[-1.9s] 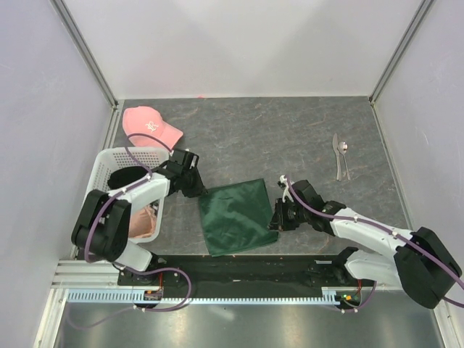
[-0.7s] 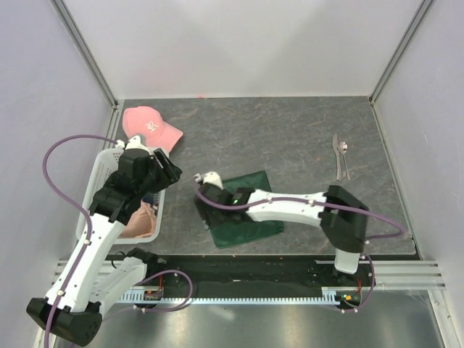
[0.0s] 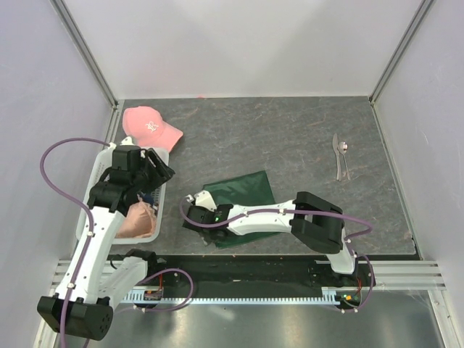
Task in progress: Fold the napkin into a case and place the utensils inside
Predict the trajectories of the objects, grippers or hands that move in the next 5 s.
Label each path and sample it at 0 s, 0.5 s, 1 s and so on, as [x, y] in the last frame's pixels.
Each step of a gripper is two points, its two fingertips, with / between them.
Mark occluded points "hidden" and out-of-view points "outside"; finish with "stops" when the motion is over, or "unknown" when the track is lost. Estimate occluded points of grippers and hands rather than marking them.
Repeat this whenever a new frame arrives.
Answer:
dark green napkin: [241, 209] [239, 209] [247, 206] [251, 207] [256, 206] [262, 207] [265, 208] [236, 217] stops
robot's left gripper: [159, 181]/[173, 172] [167, 186]/[181, 178] [191, 194]/[202, 186] [200, 196]/[212, 186] [213, 191]/[217, 188] [229, 177]/[229, 177] [232, 183]/[232, 183] [205, 184]/[205, 184] [206, 184]/[206, 184] [209, 182]/[209, 182] [211, 184]/[211, 184]
robot's right gripper: [210, 236]/[221, 230] [214, 229]/[214, 229] [228, 226]/[228, 226] [236, 220]/[236, 220] [241, 221]/[241, 221] [249, 226]/[249, 226] [249, 233]/[249, 233] [211, 236]/[211, 236] [217, 245]/[219, 246] [231, 223]/[237, 224] [223, 194]/[223, 194]

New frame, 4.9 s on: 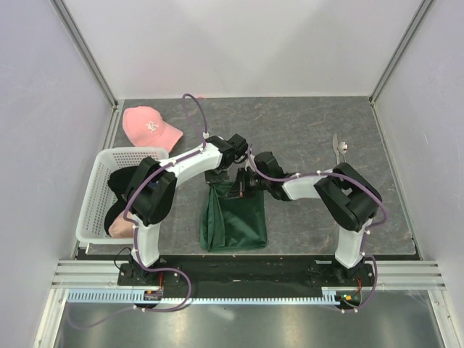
dark green napkin: [235, 217] [238, 217] [241, 216] [243, 216] [245, 216] stops
robot's left gripper: [210, 183]/[210, 183] [214, 185]/[214, 185] [224, 183]/[224, 183] [225, 184]/[225, 184] [227, 182]/[227, 182] [235, 182]/[235, 182] [236, 181]/[236, 181] [239, 182]/[239, 182] stops
robot's right gripper: [226, 197]/[226, 197] [223, 191]/[223, 191] [222, 191]/[222, 191] [227, 191]/[227, 191] [236, 194]/[236, 194] [236, 194]/[236, 194] [250, 187]/[250, 187] [250, 190]/[250, 190] [252, 191]/[252, 191] [249, 198]/[256, 199] [243, 198]/[246, 199]

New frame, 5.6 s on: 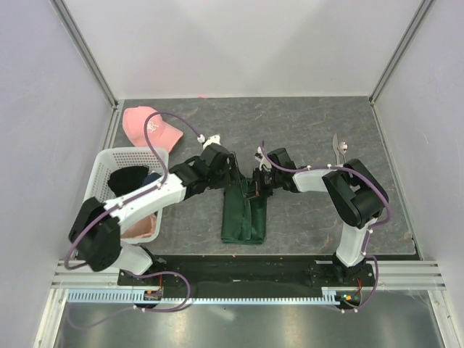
robot's left gripper: [225, 182]/[242, 178] [239, 218]/[244, 220] [238, 227]/[242, 229] [239, 231]/[242, 232] [239, 231]/[239, 231] [239, 231]/[239, 231] [239, 234]/[239, 234] [237, 235]/[239, 236] stops
robot's right gripper: [245, 198]/[245, 198] [244, 197]/[244, 197] [244, 197]/[244, 197] [244, 197]/[244, 197] [245, 197]/[250, 197] [253, 219]/[258, 219] [248, 224]/[253, 225] [247, 225]/[250, 225] [244, 228]/[247, 228] [241, 229]/[241, 229] [240, 231]/[240, 231]

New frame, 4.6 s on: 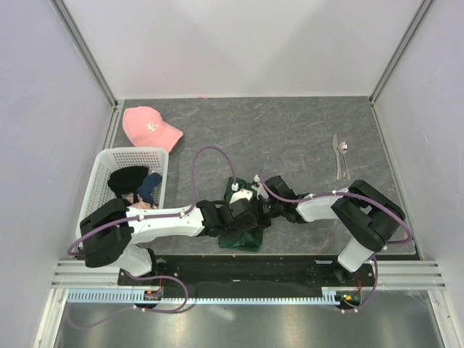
robot's left gripper: [238, 235]/[238, 235] [238, 237]/[238, 237] [239, 231]/[245, 233] [239, 185]/[239, 185] [247, 183]/[247, 183] [242, 182]/[249, 181] [255, 228]/[269, 233] [256, 236]/[266, 241] [260, 239]/[260, 239] stops
robot's right gripper: [240, 230]/[240, 230] [241, 230]/[241, 230] [244, 225]/[249, 225] [239, 227]/[239, 227] [237, 232]/[237, 232] [241, 220]/[246, 220] [291, 198]/[309, 207] [291, 203]/[308, 210] [280, 207]/[294, 214] [266, 210]/[275, 215] [267, 210]/[268, 210]

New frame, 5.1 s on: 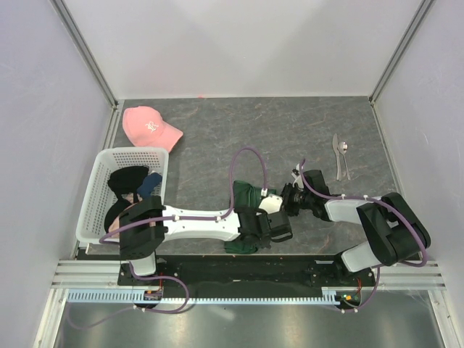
dark green napkin: [250, 218] [251, 217] [248, 213] [241, 209] stops
robot's left gripper: [262, 240]/[262, 240] [256, 214]/[256, 214] [246, 195]/[246, 195] [250, 194]/[250, 194] [239, 198]/[240, 197] [239, 205]/[239, 205] [243, 210]/[243, 210] [235, 211]/[235, 211] [241, 209]/[241, 209] [235, 209]/[241, 209] [239, 212]/[242, 211]
robot's right gripper: [267, 210]/[268, 210] [267, 204]/[267, 204] [264, 203]/[264, 203] [248, 201]/[248, 201] [248, 199]/[248, 199] [248, 198]/[248, 198] [244, 200]/[244, 200] [244, 200]/[244, 200] [242, 200]/[242, 200] [239, 200]/[239, 200] [237, 200]/[237, 200]

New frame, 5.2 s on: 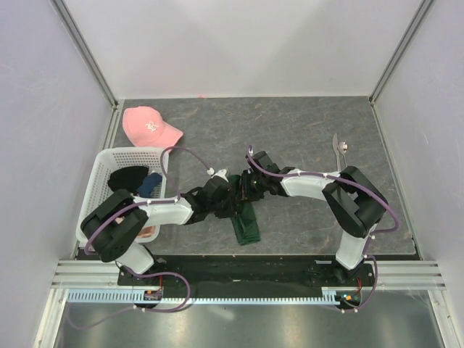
robot's left gripper: [240, 212]/[240, 212] [240, 212]/[240, 212] [240, 212]/[240, 212] [240, 212]/[240, 212] [240, 212]/[240, 212] [238, 212]/[243, 211] [228, 184]/[233, 183] [222, 182]/[230, 183] [225, 183]/[226, 183] stops
robot's right gripper: [237, 200]/[239, 200] [239, 189]/[249, 191] [247, 181]/[262, 185] [247, 185]/[256, 191] [249, 186]/[252, 188] [248, 184]/[248, 184] [244, 179]/[244, 179] [241, 182]/[241, 182] [238, 182]/[238, 182] [230, 189]/[230, 189] [230, 189]/[230, 189]

